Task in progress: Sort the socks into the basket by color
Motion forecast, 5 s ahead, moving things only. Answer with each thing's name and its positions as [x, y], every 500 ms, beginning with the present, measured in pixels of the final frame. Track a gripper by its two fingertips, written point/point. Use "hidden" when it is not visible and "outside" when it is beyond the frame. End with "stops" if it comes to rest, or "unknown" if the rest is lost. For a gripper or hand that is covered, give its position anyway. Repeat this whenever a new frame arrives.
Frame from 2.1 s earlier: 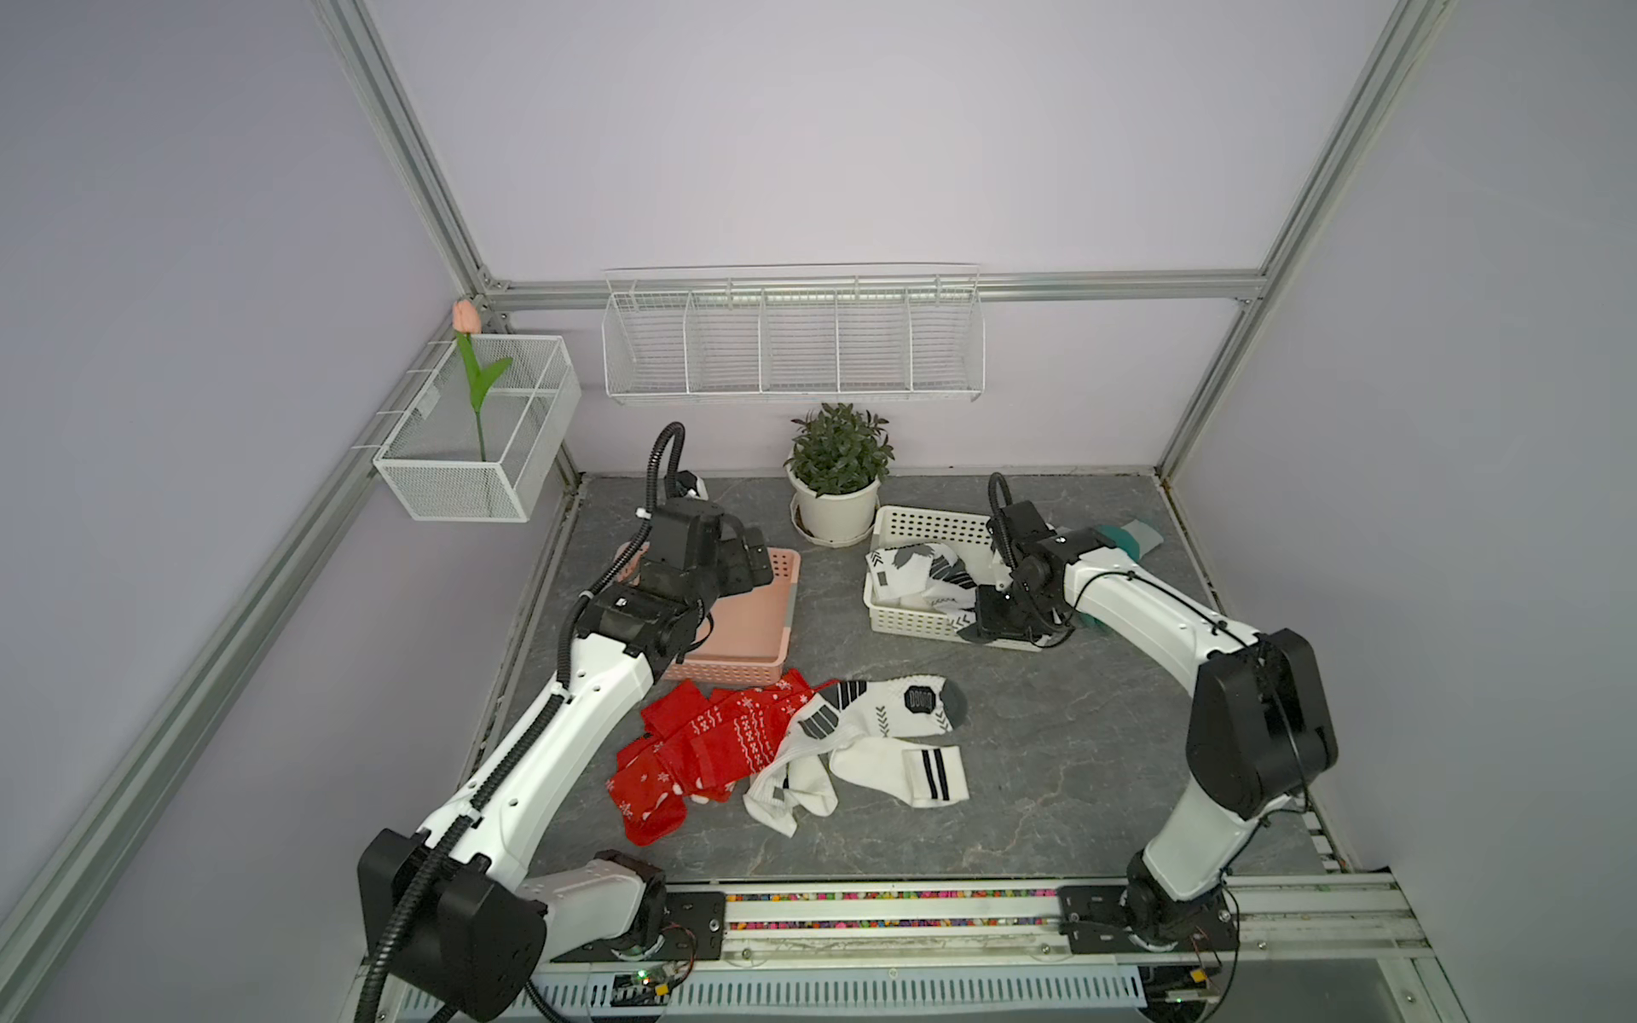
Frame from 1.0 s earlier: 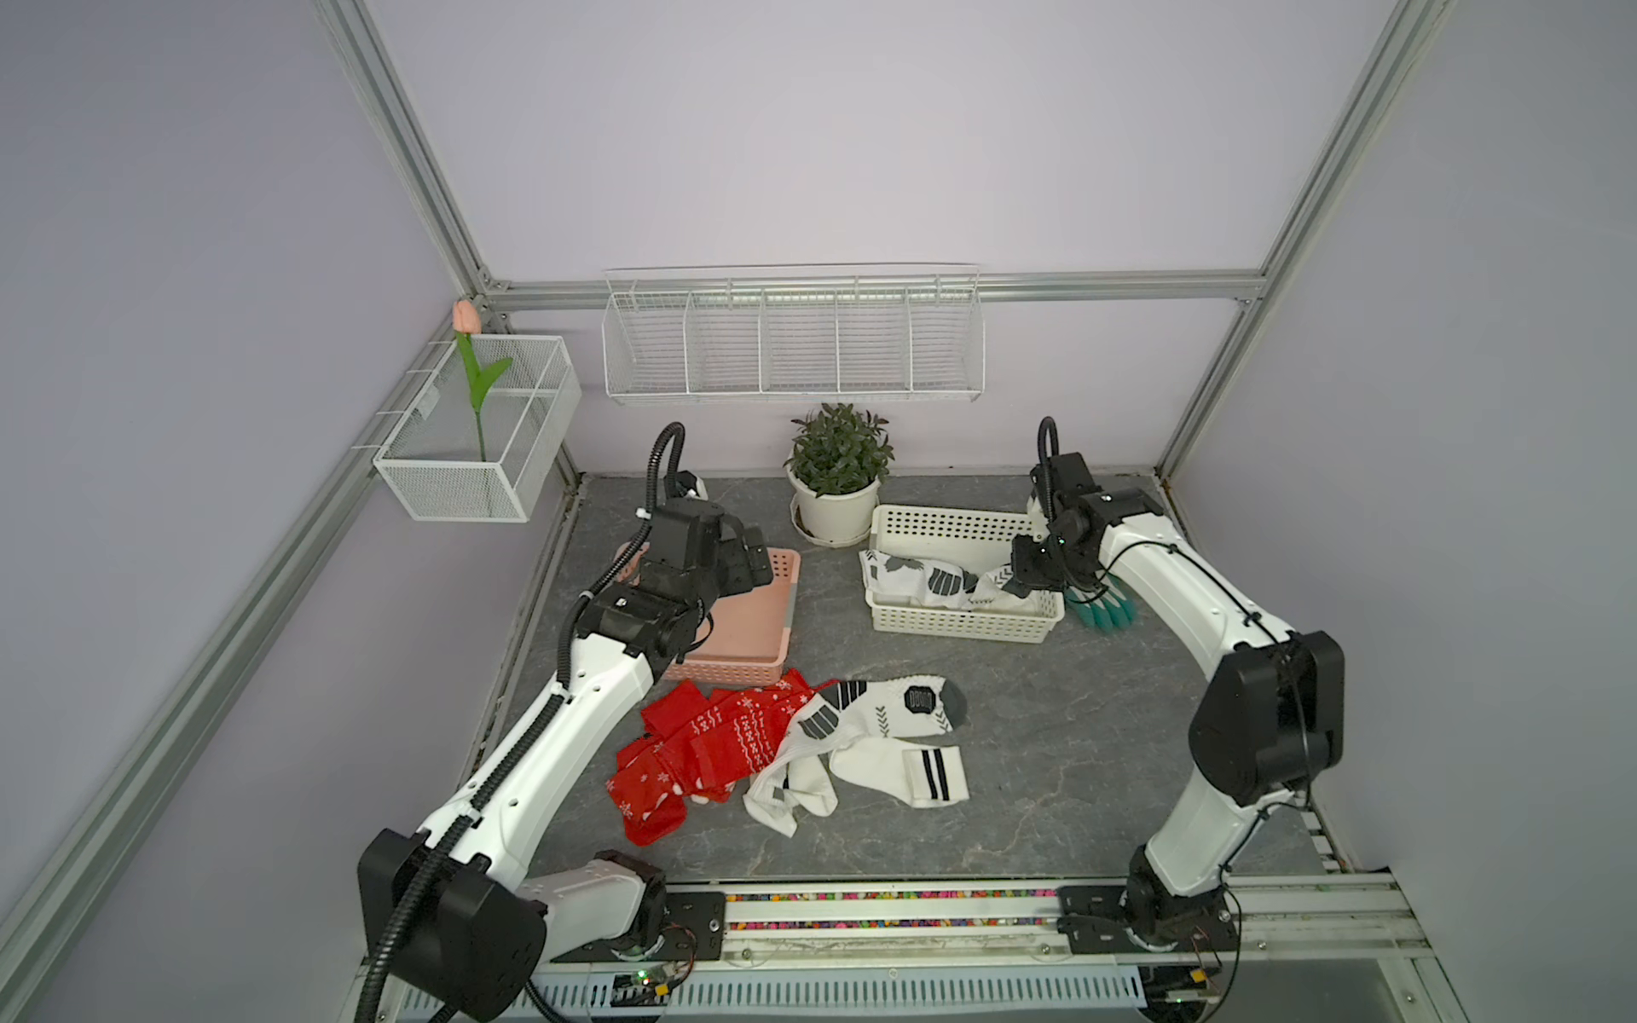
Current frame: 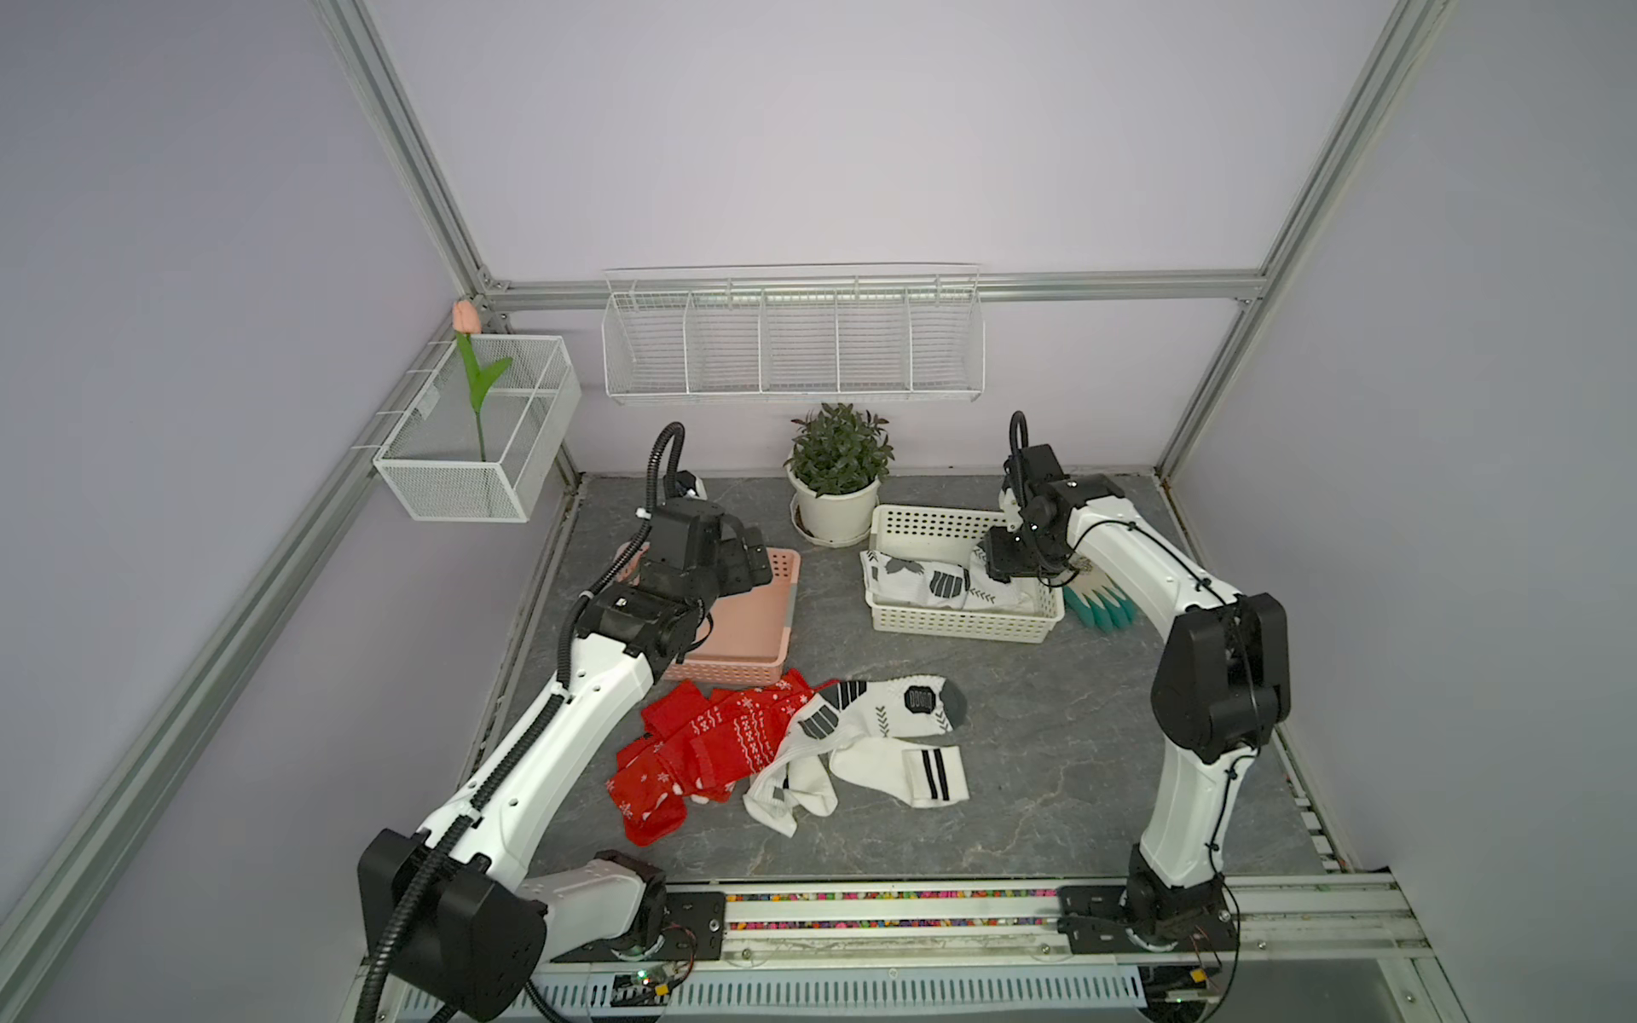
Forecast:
robot's right gripper: [988, 570]/[1022, 570] [952, 613]/[990, 605] [903, 689]/[946, 676] [856, 715]/[885, 705] [846, 736]/[873, 728] [847, 736]/[867, 730] [850, 731]/[863, 726] [856, 705]/[867, 701] [853, 698]/[877, 689] [851, 730]/[873, 721] [858, 724]/[864, 722]

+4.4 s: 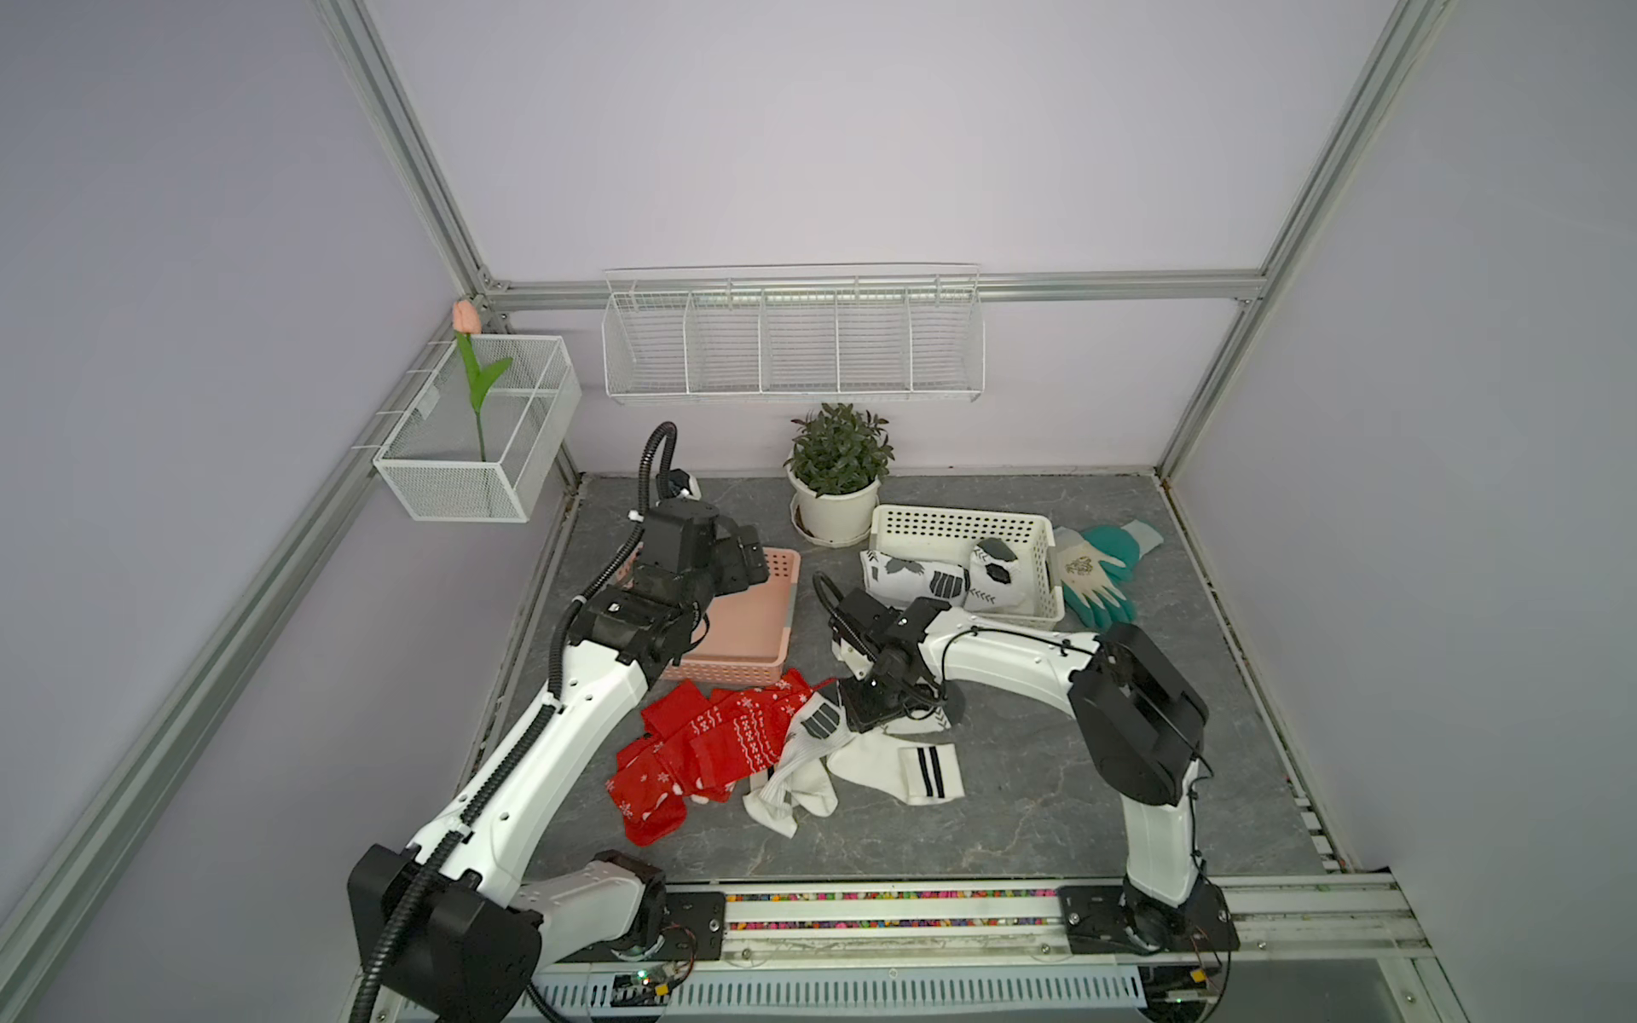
white sock with grey patches: [806, 742] [813, 737] [820, 733] [827, 731] [831, 737] [831, 739] [846, 689] [872, 606] [902, 544] [930, 547] [946, 556]
white sock with grey patches: [895, 708] [893, 704] [890, 699] [890, 696] [898, 696] [898, 696] [912, 663] [935, 608] [963, 572] [982, 579] [985, 581]
robot's right gripper: [851, 727]/[874, 718] [857, 726]/[863, 724] [858, 686]/[865, 683] [869, 688]/[877, 684] [861, 692]/[884, 683] [874, 709]/[879, 707] [882, 667]/[886, 666] [897, 603]/[901, 602] [947, 541]/[950, 541] [1001, 565]/[1005, 566] [1013, 571]/[1029, 575]

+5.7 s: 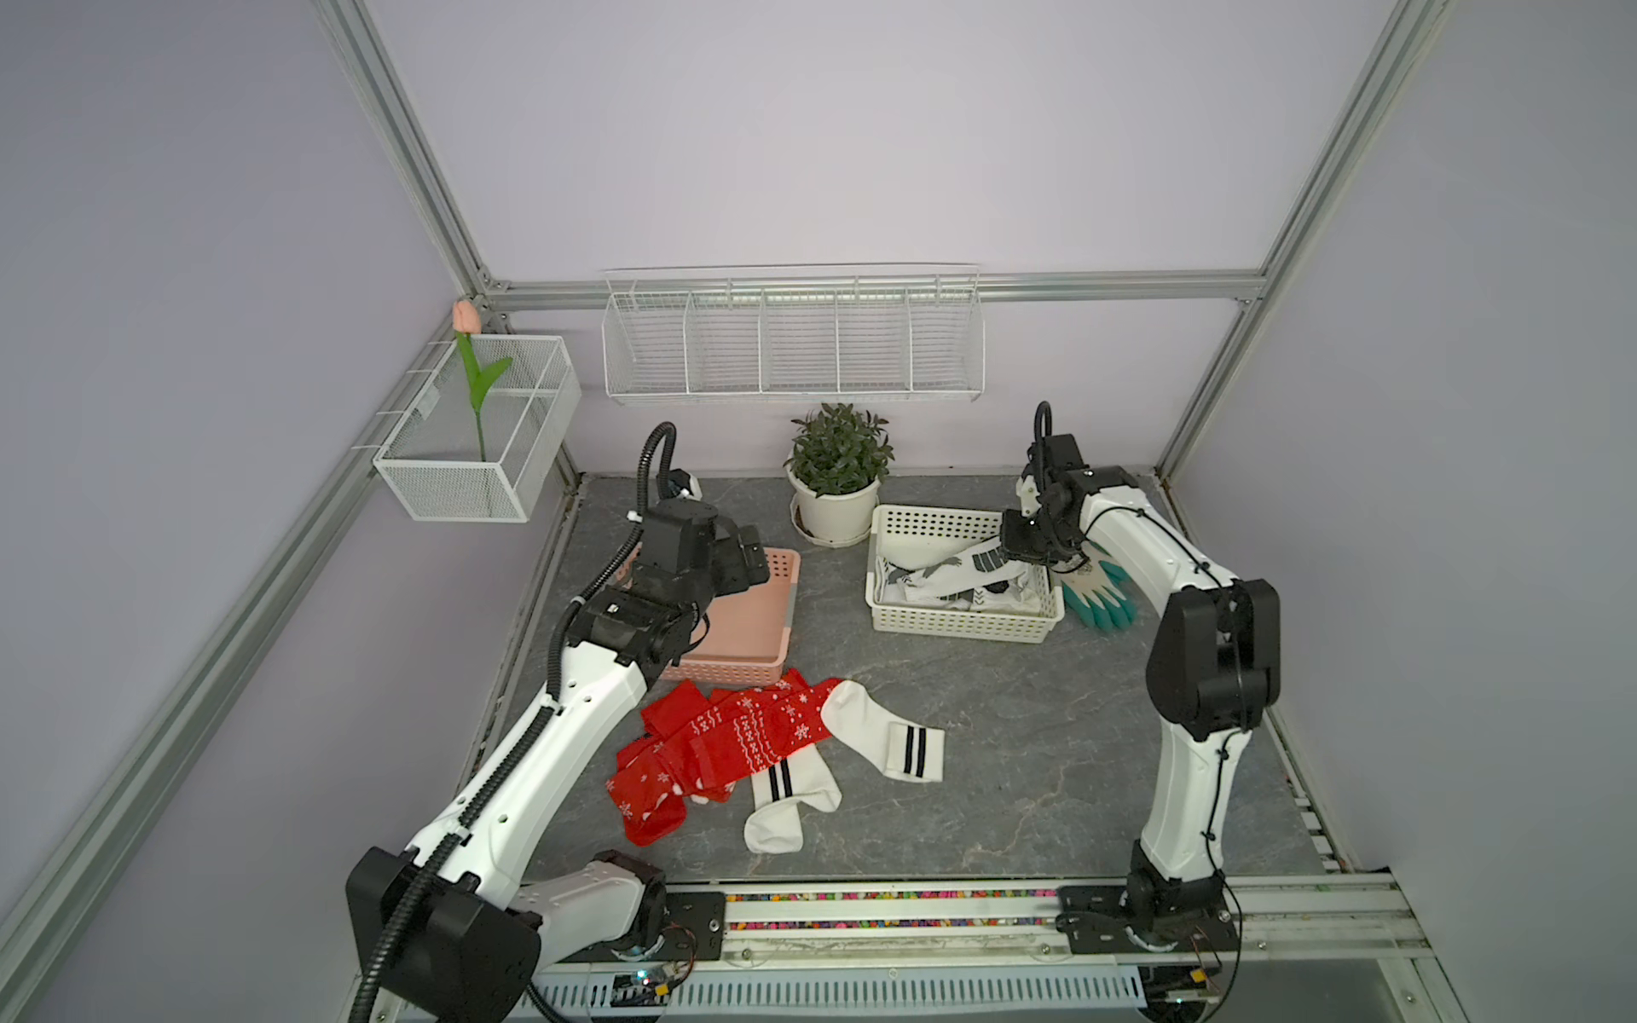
robot's right gripper: [1001, 554]/[1021, 557] [993, 576]/[1012, 579] [966, 550]/[993, 549] [939, 630]/[971, 622] [893, 732]/[929, 716] [879, 753]/[921, 735] [879, 762]/[918, 746] [879, 771]/[914, 756] [893, 763]/[914, 755] [907, 757]/[921, 751] [906, 731]/[920, 725]

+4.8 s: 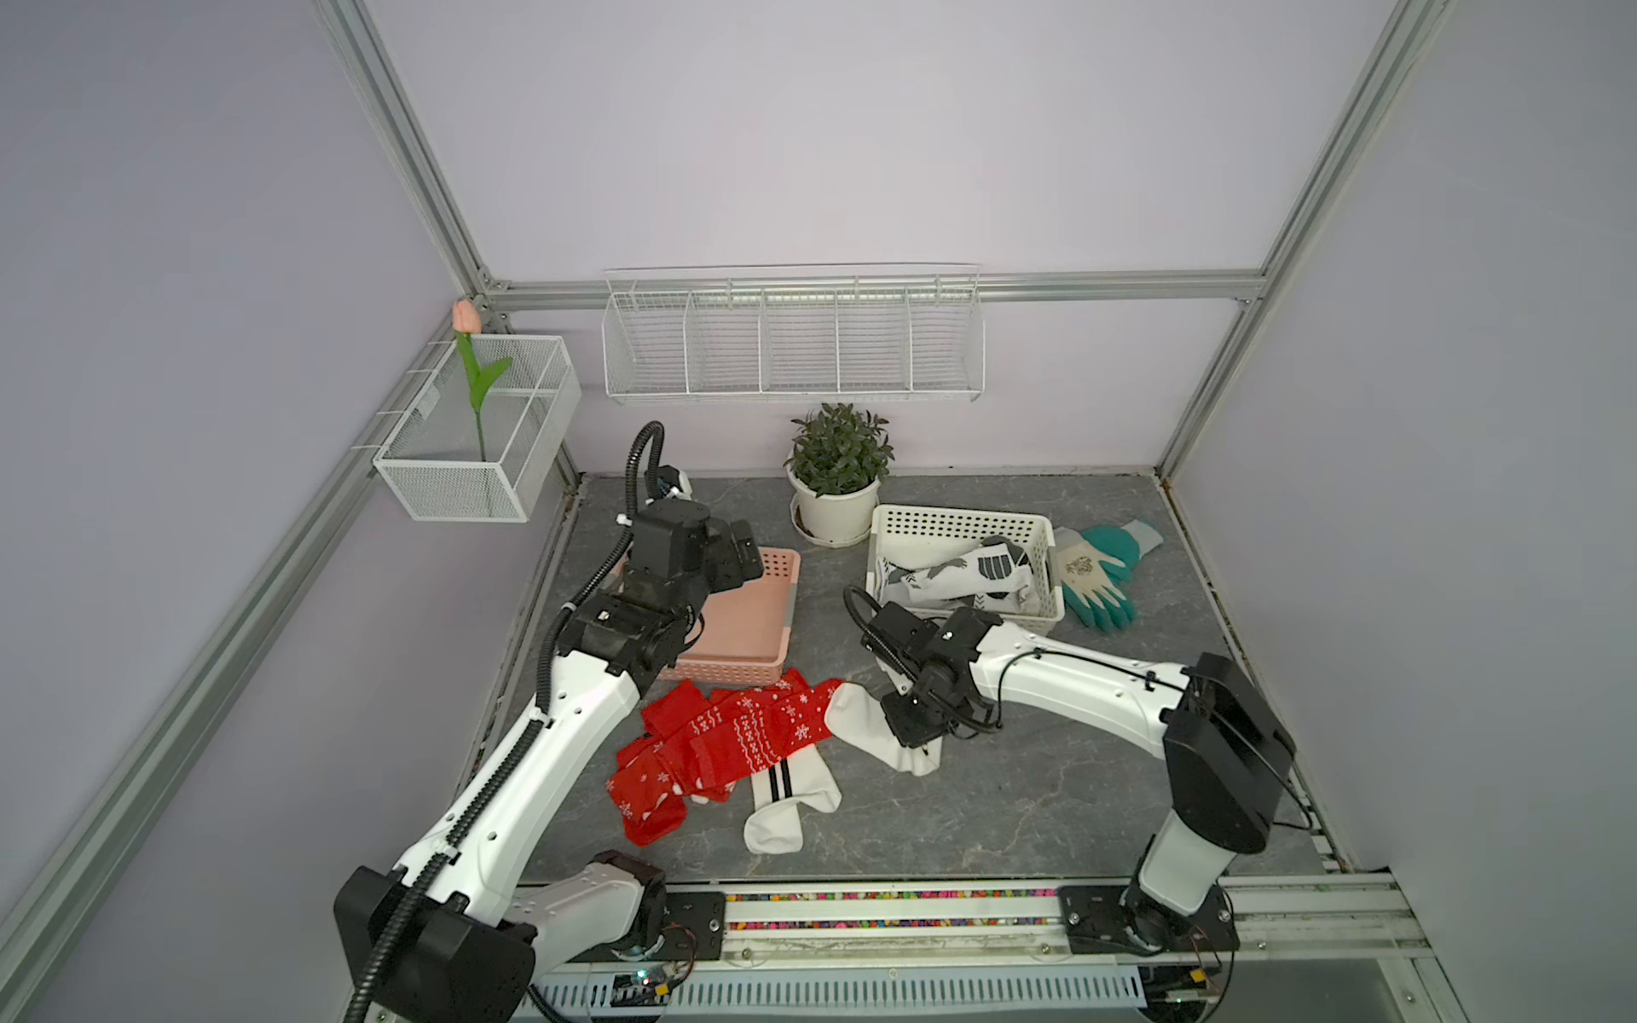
white sock with black stripes: [883, 729] [880, 727] [880, 712] [909, 620] [924, 549] [946, 558] [955, 562] [960, 570] [962, 579] stops
robot's right gripper: [906, 737]/[920, 731] [909, 724]/[920, 719] [915, 682]/[918, 681] [917, 581]/[920, 580] [920, 489]/[924, 488] [941, 521]/[944, 520] [957, 520]/[960, 519] [984, 546]/[988, 545] [975, 579]/[981, 578] [969, 583]/[990, 579] [970, 555]/[1002, 551]

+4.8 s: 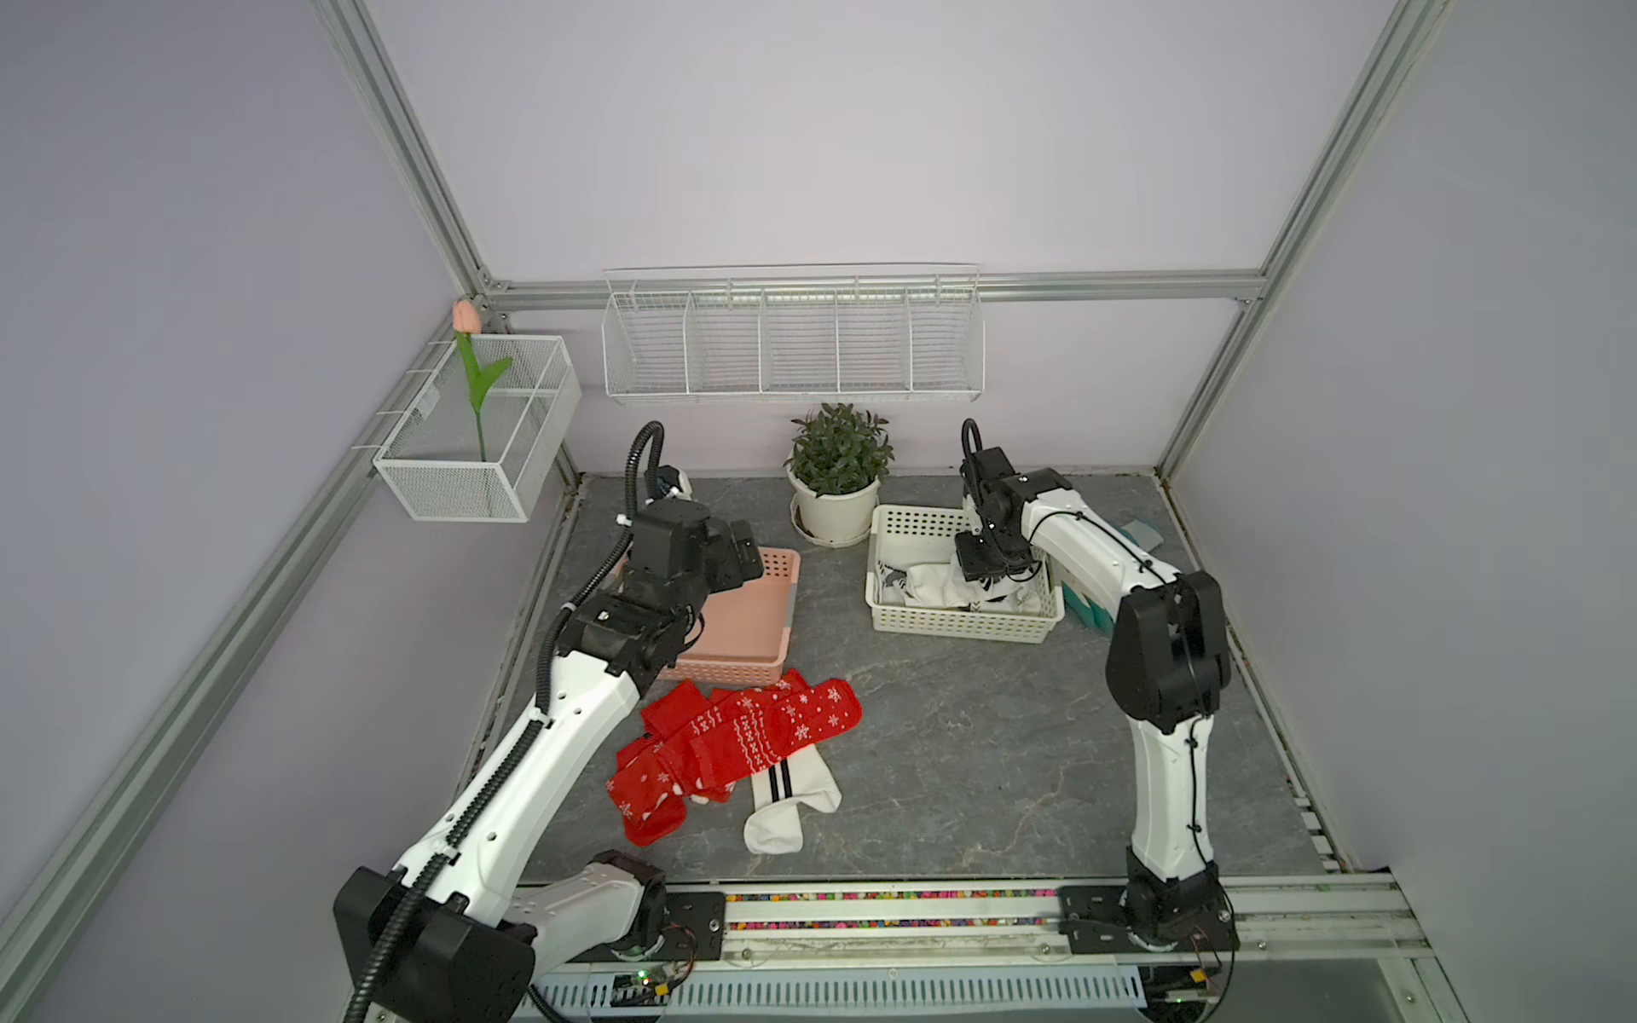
white sock with black stripes: [790, 798] [790, 798] [790, 798] [790, 798] [790, 798] [790, 798] [790, 798] [791, 798] [793, 798] [844, 775] [890, 741]
robot's right gripper: [968, 574]/[995, 570] [973, 552]/[1007, 547] [972, 562]/[1012, 554] [917, 628]/[957, 613] [872, 717]/[910, 698] [830, 761]/[862, 743] [820, 781]/[847, 766] [816, 794]/[840, 780] [823, 791]/[831, 786] [866, 746]/[873, 743] [901, 712]/[908, 709]

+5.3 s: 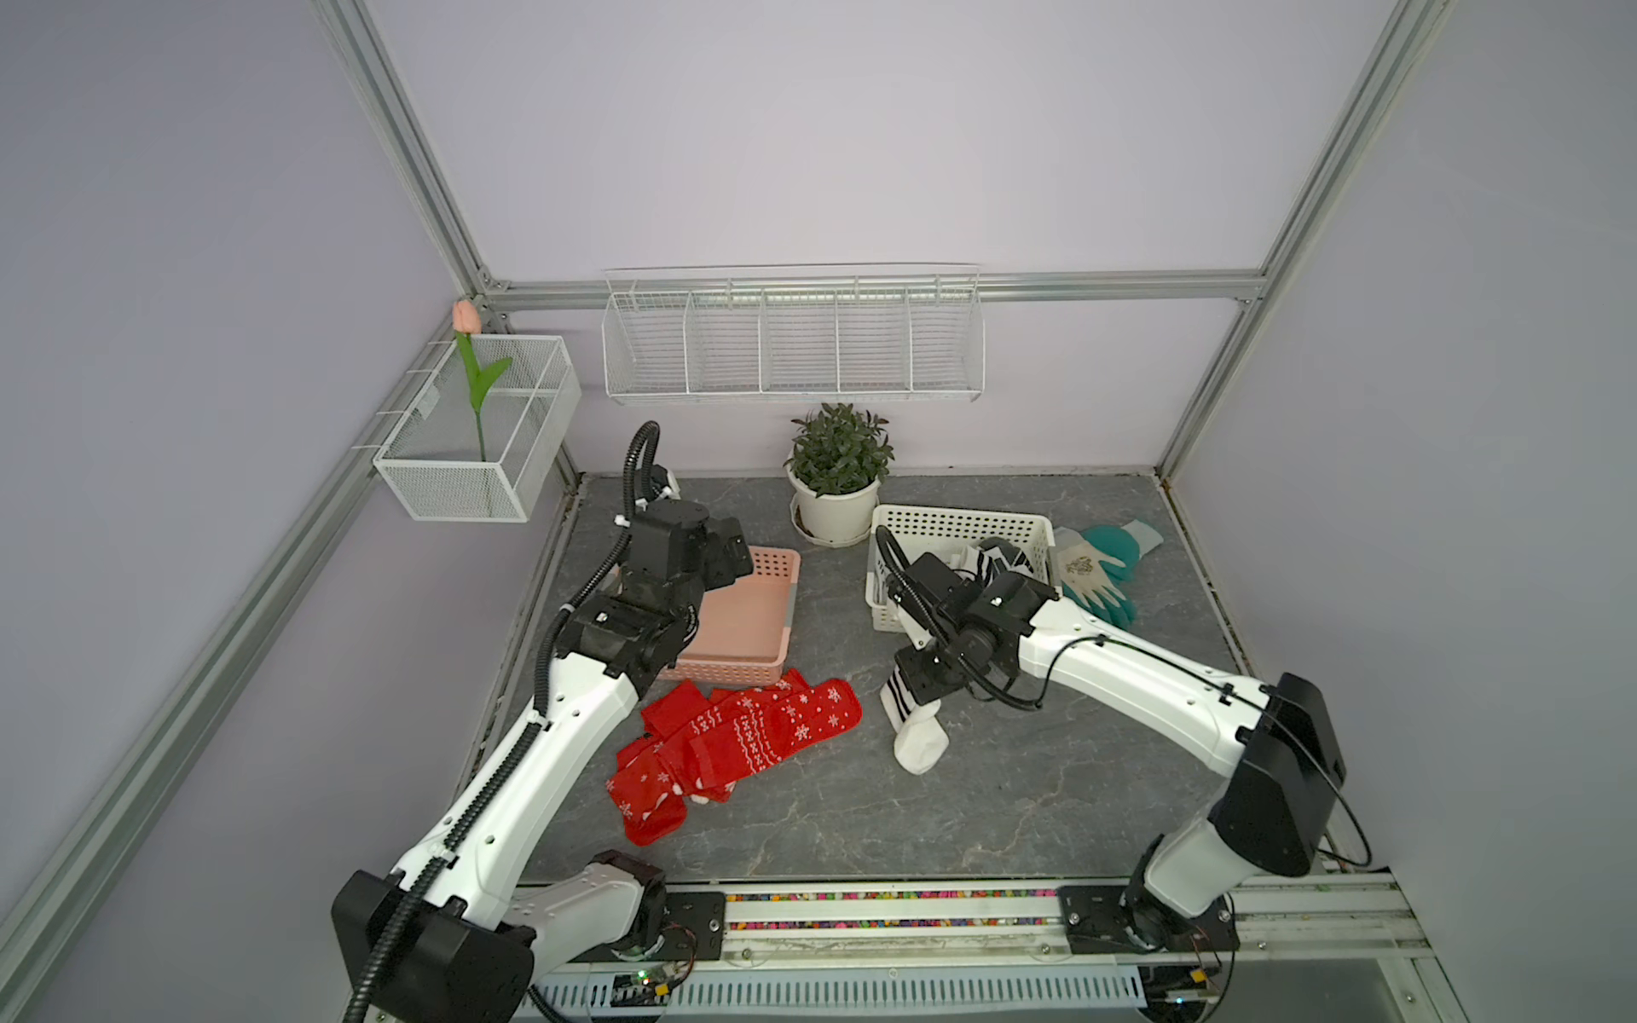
white sock with black stripes: [913, 721] [913, 624] [930, 581] [937, 566] stops
robot's left gripper: [660, 546]/[731, 527] [660, 545]/[731, 527] [662, 546]/[733, 527] [665, 547]/[735, 529] [688, 561]/[760, 545] [750, 624]/[818, 622] [799, 684]/[855, 694] [807, 718]/[849, 729] [799, 724]/[837, 734] [823, 733]/[825, 734] [824, 724]/[825, 725]
robot's right gripper: [916, 683]/[923, 680] [924, 586]/[930, 584] [946, 526]/[951, 526] [924, 519]/[934, 518] [923, 541]/[946, 538] [946, 547]/[972, 546] [960, 561]/[988, 560] stops

